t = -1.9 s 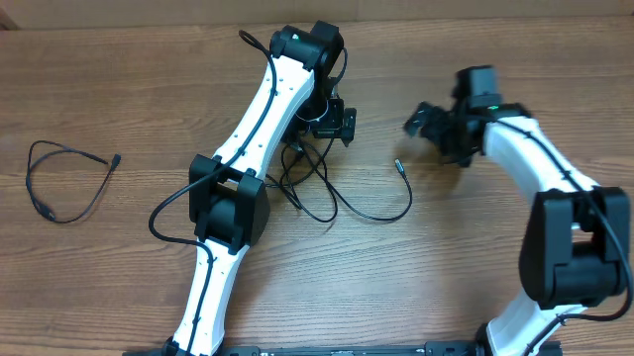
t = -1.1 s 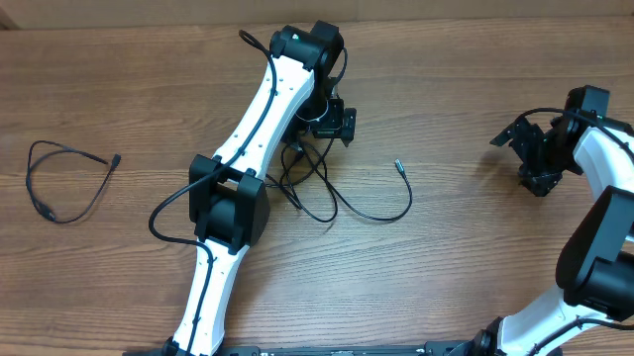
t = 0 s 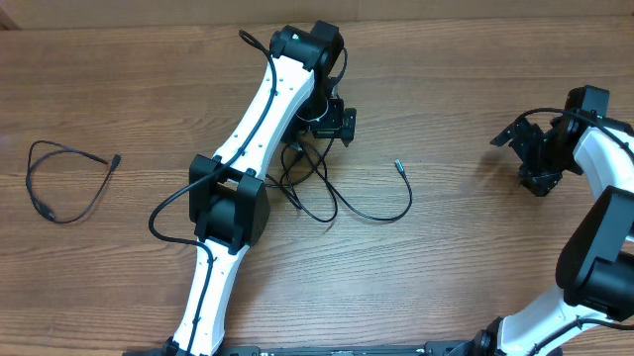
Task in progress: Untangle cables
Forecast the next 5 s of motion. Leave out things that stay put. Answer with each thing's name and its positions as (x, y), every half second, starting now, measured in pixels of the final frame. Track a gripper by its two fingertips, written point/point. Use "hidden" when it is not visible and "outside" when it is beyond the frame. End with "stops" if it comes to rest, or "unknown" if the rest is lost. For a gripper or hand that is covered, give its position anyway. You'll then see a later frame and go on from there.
long black cable with silver plugs: (339, 170) (339, 170) (339, 170) (339, 170) (339, 169) (337, 146) (344, 89) (329, 92) (271, 107) (203, 118) (150, 111)
medium black USB cable: (307, 182) (307, 182) (307, 182) (307, 182) (307, 182) (306, 183) (327, 172) (337, 171) stops
robot's left gripper: (300, 144)/(346, 143) (319, 138)/(327, 138) (273, 138)/(318, 137) (292, 121)/(309, 120) (296, 129)/(296, 129) (318, 85)/(319, 85) outside outside outside outside (60, 52)/(61, 52)

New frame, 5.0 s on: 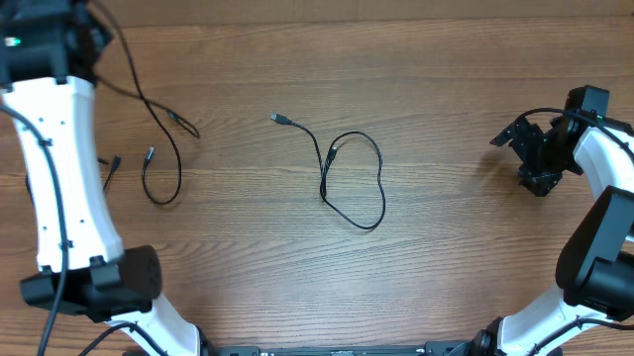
long black cable with silver plugs: (147, 111) (120, 147) (123, 169) (127, 176) (131, 179) (134, 175) (137, 166) (136, 156) (128, 145) stops
short thin black cable: (71, 181) (71, 181) (71, 181) (71, 181) (71, 181) (78, 172) (90, 157) (96, 141) (94, 122) (97, 129) (100, 143)
robot's left gripper: (56, 58)/(57, 58) (30, 135)/(30, 135) (54, 153)/(54, 152) (59, 168)/(68, 155) (77, 148)/(91, 126) (69, 158)/(87, 138) (105, 152)/(106, 152) (62, 51)/(62, 51) (68, 138)/(68, 138) (63, 206)/(70, 199) (39, 245)/(58, 216)

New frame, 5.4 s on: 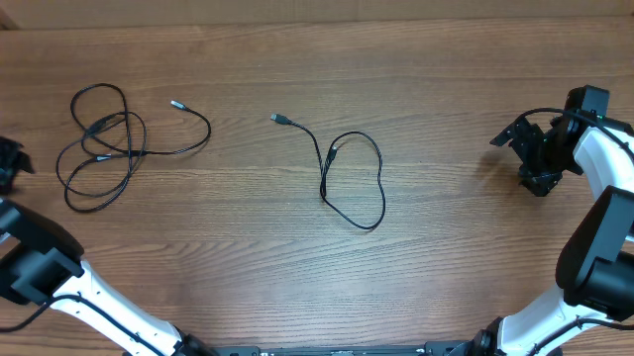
short thin black cable: (102, 153) (102, 153) (103, 155) (105, 158) (109, 156) (115, 155) stops
robot's left gripper: (26, 185)/(32, 174) (75, 114)/(75, 114) (103, 142)/(103, 141) (99, 187)/(100, 186) (104, 174)/(105, 174) (94, 118)/(97, 116) (178, 113)/(178, 113) (259, 130)/(260, 130) (293, 156)/(310, 151) (316, 168)/(337, 165) (309, 170)/(333, 171)

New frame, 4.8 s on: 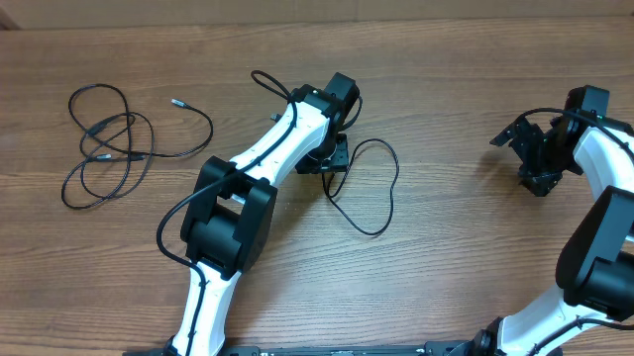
medium black USB cable: (347, 176) (347, 176) (346, 177) (341, 179) (334, 180) (334, 181) (334, 180) (332, 178) (332, 178) hidden hidden
robot's left gripper: (311, 170)/(333, 168) (310, 171)/(336, 172) (314, 175)/(339, 178) (304, 175)/(319, 177) (289, 168)/(310, 169) (298, 168)/(319, 170) (300, 174)/(321, 178) (291, 163)/(306, 164) (299, 163)/(299, 163) (293, 145)/(293, 145) (202, 88)/(202, 88)

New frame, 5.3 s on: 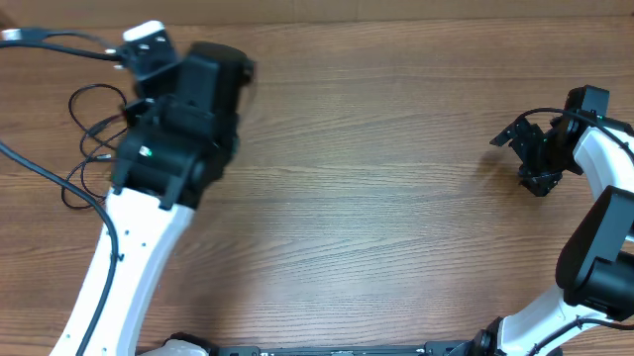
medium black USB cable: hidden hidden (120, 158) (115, 166) (110, 174) stops
robot's left gripper: (133, 88)/(134, 87) (68, 115)/(68, 115) (66, 136)/(66, 136) (60, 140)/(68, 135) (69, 144)/(100, 119) (140, 176)/(179, 146) (203, 197)/(243, 178) (238, 217)/(280, 207) (265, 207)/(307, 202) (265, 205)/(307, 198) (286, 194)/(328, 198)

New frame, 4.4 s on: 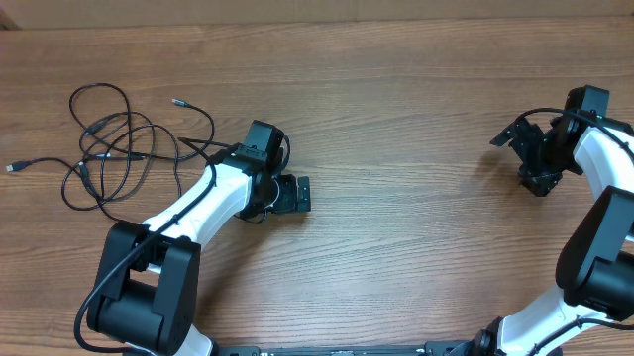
robot's left gripper: (264, 208)/(307, 202) (277, 198)/(320, 197) (305, 187)/(345, 205) (284, 189)/(325, 206) (260, 198)/(301, 204) (259, 202)/(299, 208) (251, 213)/(292, 220) (243, 226)/(284, 233) (231, 222)/(274, 230) (223, 210)/(270, 222) (223, 210)/(270, 222)

